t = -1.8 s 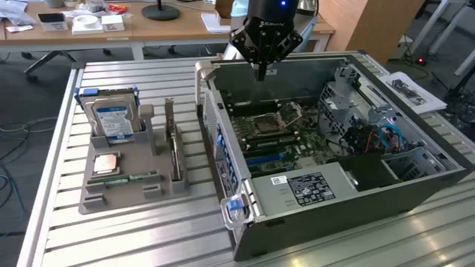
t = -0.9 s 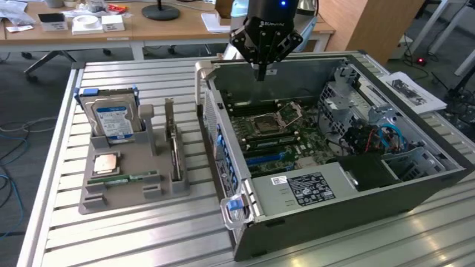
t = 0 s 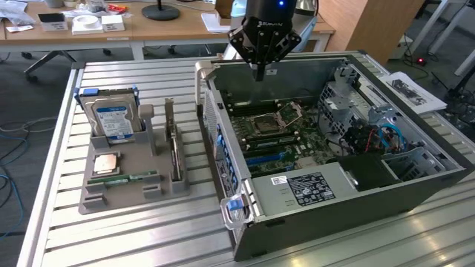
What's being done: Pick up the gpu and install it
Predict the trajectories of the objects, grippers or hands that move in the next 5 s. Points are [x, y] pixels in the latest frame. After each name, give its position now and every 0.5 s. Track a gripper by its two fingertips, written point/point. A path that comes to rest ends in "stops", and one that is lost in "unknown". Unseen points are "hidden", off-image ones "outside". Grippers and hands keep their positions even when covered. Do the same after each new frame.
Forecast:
gripper: [257, 78]/[257, 78] [253, 79]/[253, 79] [250, 79]/[249, 79] [246, 79]/[245, 79] [242, 80]/[242, 80] [238, 80]/[238, 80] [234, 80]/[234, 80] [231, 81]/[230, 81] [227, 81]/[227, 81] [224, 81]/[223, 81] [223, 81]/[223, 81]

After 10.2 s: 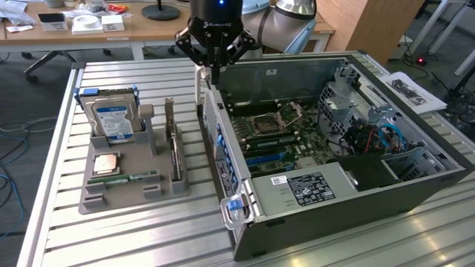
gripper: [214, 82]/[214, 82] [213, 82]/[213, 82] [213, 82]/[213, 82] [209, 82]/[209, 82] [205, 83]/[205, 83] [202, 83]/[202, 83] [199, 83]/[199, 83] [197, 83]/[197, 83] [195, 84]/[195, 84] [193, 84]/[193, 84] [191, 84]/[191, 84]

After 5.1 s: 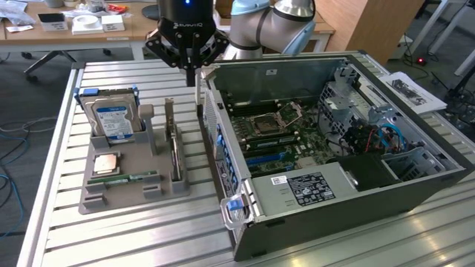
gripper: [191, 84]/[190, 84] [189, 84]/[188, 84] [187, 84]/[187, 84] [186, 84]/[185, 84] [184, 85]/[184, 85] [181, 85]/[181, 85] [178, 85]/[177, 85] [176, 85]/[175, 85] stops

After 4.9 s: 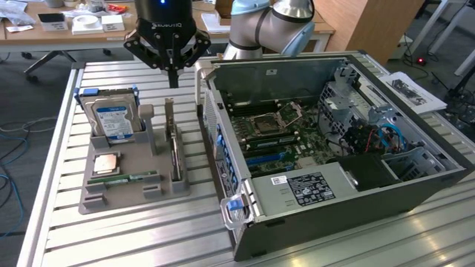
gripper: [174, 86]/[174, 86] [174, 86]/[173, 86] [169, 86]/[169, 86] [166, 87]/[165, 87] [165, 87]/[164, 87] [164, 87]/[164, 87] [164, 87]/[163, 87] [161, 87]/[161, 87] [161, 87]/[160, 87] [161, 90]/[161, 90] [161, 92]/[161, 92]

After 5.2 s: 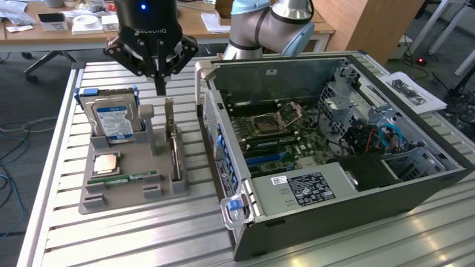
gripper: [162, 93]/[161, 93] [162, 94]/[161, 94] [162, 94]/[161, 94] [162, 94]/[161, 94] [162, 94]/[161, 94] [162, 94]/[161, 94] [162, 94]/[161, 94] [168, 93]/[155, 94] [168, 93]/[155, 94] [168, 93]/[155, 94] [171, 93]/[151, 94]

